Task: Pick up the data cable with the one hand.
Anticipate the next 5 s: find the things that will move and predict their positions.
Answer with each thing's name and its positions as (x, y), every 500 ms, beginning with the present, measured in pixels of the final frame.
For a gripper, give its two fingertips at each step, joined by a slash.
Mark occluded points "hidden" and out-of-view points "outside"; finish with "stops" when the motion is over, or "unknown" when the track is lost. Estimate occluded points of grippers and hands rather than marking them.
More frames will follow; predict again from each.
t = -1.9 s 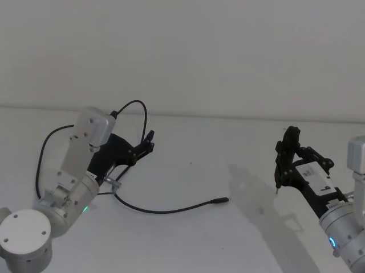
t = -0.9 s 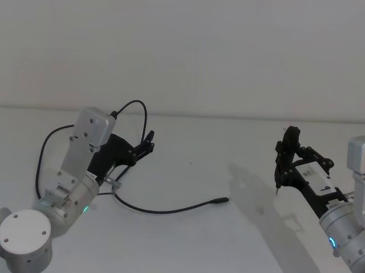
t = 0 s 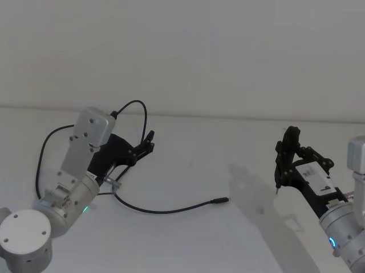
left gripper: (116, 112)/(152, 132) (116, 112)/(152, 132) (118, 117)/(150, 144) (120, 123)/(147, 155) (129, 146)/(149, 181) (144, 161)/(162, 195) (155, 169)/(172, 202) (163, 174)/(180, 208) (168, 177)/(186, 211) (171, 180)/(187, 211) (172, 182)/(187, 210)

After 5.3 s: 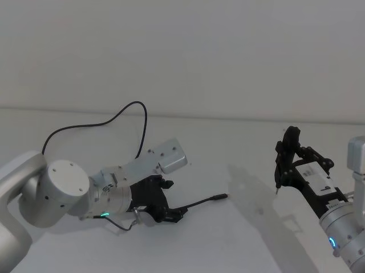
black data cable: (123, 160) (122, 159) (122, 159) (121, 158) (120, 158) (118, 157) (116, 155) (116, 154) (118, 150) (121, 145) (124, 144)
black test pen: (286, 156) (286, 156) (286, 156) (286, 156) (286, 156) (286, 156) (286, 156) (286, 154) (290, 141) (296, 120) (295, 106)
left gripper: (173, 183)/(187, 209) (174, 184)/(186, 208) (174, 186)/(186, 207) (175, 187)/(184, 205) (175, 189)/(183, 204) (176, 191)/(182, 202) (176, 195)/(178, 199) (176, 192)/(179, 197) (181, 179)/(184, 183) (189, 162)/(191, 168) (191, 157)/(194, 163)
right gripper: (279, 144)/(291, 142) (279, 144)/(291, 142) (279, 144)/(291, 142) (279, 144)/(291, 142) (279, 144)/(291, 142) (279, 144)/(291, 142) (279, 144)/(291, 142) (280, 142)/(292, 140) (284, 129)/(297, 128) (289, 107)/(302, 107) (289, 92)/(302, 93)

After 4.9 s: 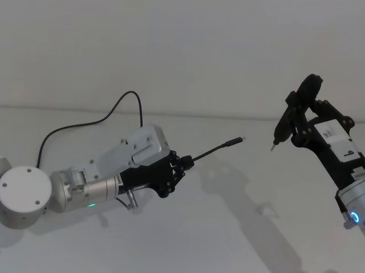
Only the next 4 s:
black test pen: (296, 109) (293, 97) (283, 91) (275, 91) (271, 92) (273, 93) (275, 94) (272, 94) (271, 93)
right gripper: (290, 95)/(303, 96) (286, 82)/(299, 84) (277, 77)/(290, 79) (269, 76)/(282, 78) (265, 77)/(278, 79) (267, 78)/(280, 80) (269, 79)/(282, 81) (266, 78)/(279, 80) (265, 78)/(278, 80)

